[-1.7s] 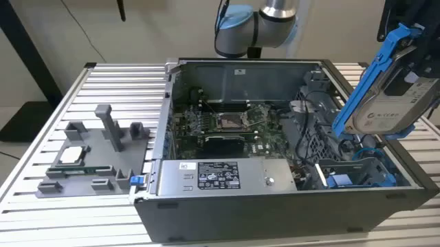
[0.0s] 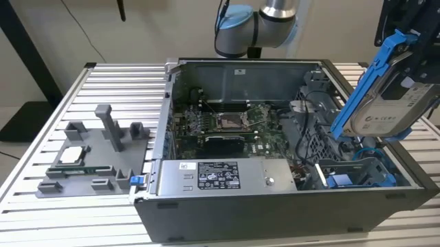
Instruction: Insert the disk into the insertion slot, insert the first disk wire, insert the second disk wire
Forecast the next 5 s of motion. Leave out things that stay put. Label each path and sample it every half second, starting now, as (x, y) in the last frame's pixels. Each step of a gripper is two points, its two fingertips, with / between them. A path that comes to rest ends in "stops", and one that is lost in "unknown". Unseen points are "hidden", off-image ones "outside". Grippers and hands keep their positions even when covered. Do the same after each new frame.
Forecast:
hard disk in blue caddy: (393, 92) (392, 93) (392, 94) (392, 95) (391, 96) (391, 97) (390, 98) (390, 98) (390, 98) (389, 99) (386, 104)
gripper: (384, 92)/(384, 92) (382, 94)/(382, 94) (382, 95)/(382, 95) (381, 96)/(381, 96) (381, 96)/(381, 96) (380, 97)/(380, 97) (380, 98)/(380, 98) (380, 98)/(380, 98) (380, 98)/(380, 98) (379, 99)/(379, 99) (376, 104)/(376, 104)

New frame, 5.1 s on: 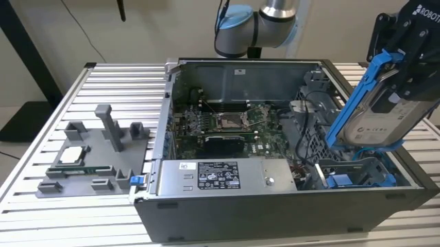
hard disk in blue caddy: (386, 106) (384, 111) (382, 117) (379, 122) (377, 127) (374, 131) (374, 133) (373, 136) (371, 138) (369, 139) (365, 144)
gripper: (375, 105)/(375, 105) (373, 111)/(373, 111) (373, 117)/(373, 117) (370, 122)/(370, 122) (367, 127)/(367, 127) (366, 131)/(366, 131) (365, 134)/(365, 134) (365, 137)/(365, 137) (363, 139)/(363, 139) (361, 140)/(361, 140) (357, 142)/(357, 142)

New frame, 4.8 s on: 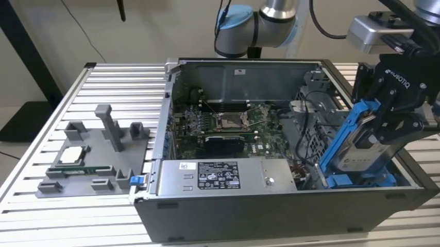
hard disk in blue caddy: (367, 140) (362, 150) (356, 159) (351, 169) (348, 174) stops
gripper: (358, 141)/(358, 141) (356, 144)/(356, 144) (349, 116)/(378, 157) (352, 108)/(382, 149) (351, 105)/(380, 146) (349, 106)/(377, 147) (347, 106)/(373, 146) (344, 104)/(369, 144) stops

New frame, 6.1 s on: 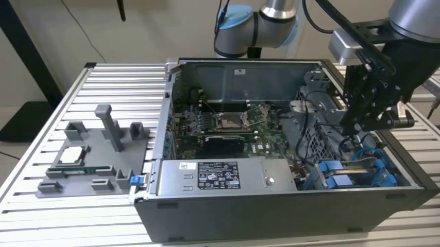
black disk wire: (337, 126) (337, 126) (337, 126) (337, 126) (337, 127) (338, 129) (339, 130) (341, 132) stops
gripper: (349, 129)/(349, 129) (348, 129)/(348, 129) (349, 129)/(349, 129) (349, 130)/(349, 130) (350, 132)/(350, 132) (352, 135)/(352, 135) (356, 139)/(356, 139) (358, 142)/(358, 142) (359, 144)/(359, 144) stops

